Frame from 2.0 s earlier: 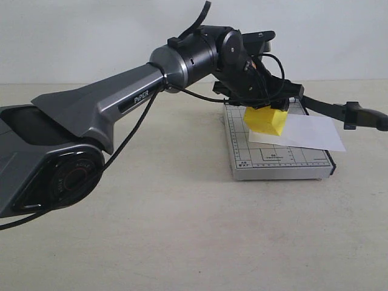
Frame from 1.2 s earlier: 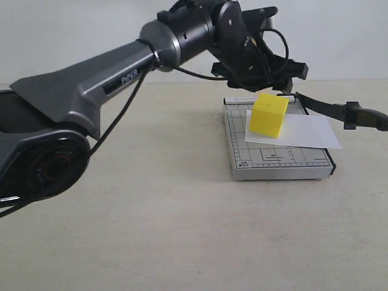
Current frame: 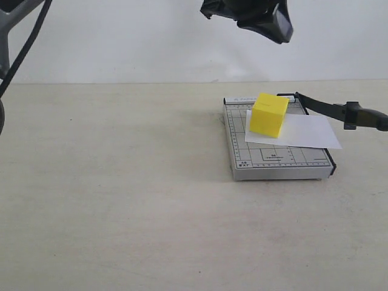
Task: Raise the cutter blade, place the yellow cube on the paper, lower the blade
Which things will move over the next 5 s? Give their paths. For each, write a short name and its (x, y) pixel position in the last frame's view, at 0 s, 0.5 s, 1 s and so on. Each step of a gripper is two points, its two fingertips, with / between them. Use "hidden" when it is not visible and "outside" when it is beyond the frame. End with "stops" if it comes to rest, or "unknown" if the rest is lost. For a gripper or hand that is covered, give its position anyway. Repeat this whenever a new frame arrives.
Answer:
robot's left gripper: (290, 39)/(293, 38) (313, 13)/(316, 12) outside outside (24, 118)/(27, 120) outside outside outside stops
robot's right gripper: outside outside outside outside outside outside outside outside outside outside (385, 52)/outside

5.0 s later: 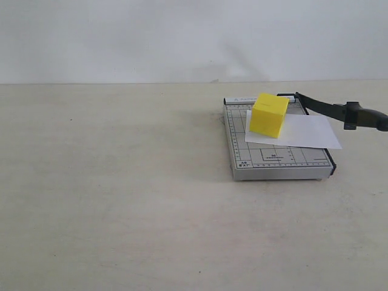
black cutter blade with handle: (344, 113) (344, 113) (344, 113) (344, 113) (344, 113) (344, 113) (341, 133) (337, 148) (336, 152) stops
robot's right gripper: (385, 52)/outside (316, 46)/(356, 47) (301, 78)/(338, 75) (303, 81)/(333, 78) (298, 87)/(327, 85) (303, 93)/(315, 92) (301, 134)/(313, 134) (306, 153)/(318, 153) (301, 186)/(332, 186) (300, 112)/(336, 113) outside

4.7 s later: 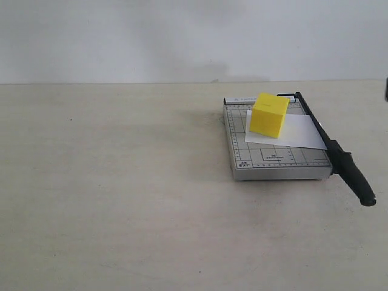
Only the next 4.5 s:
robot's right gripper: (329, 51)/(352, 52) outside outside outside outside outside stops

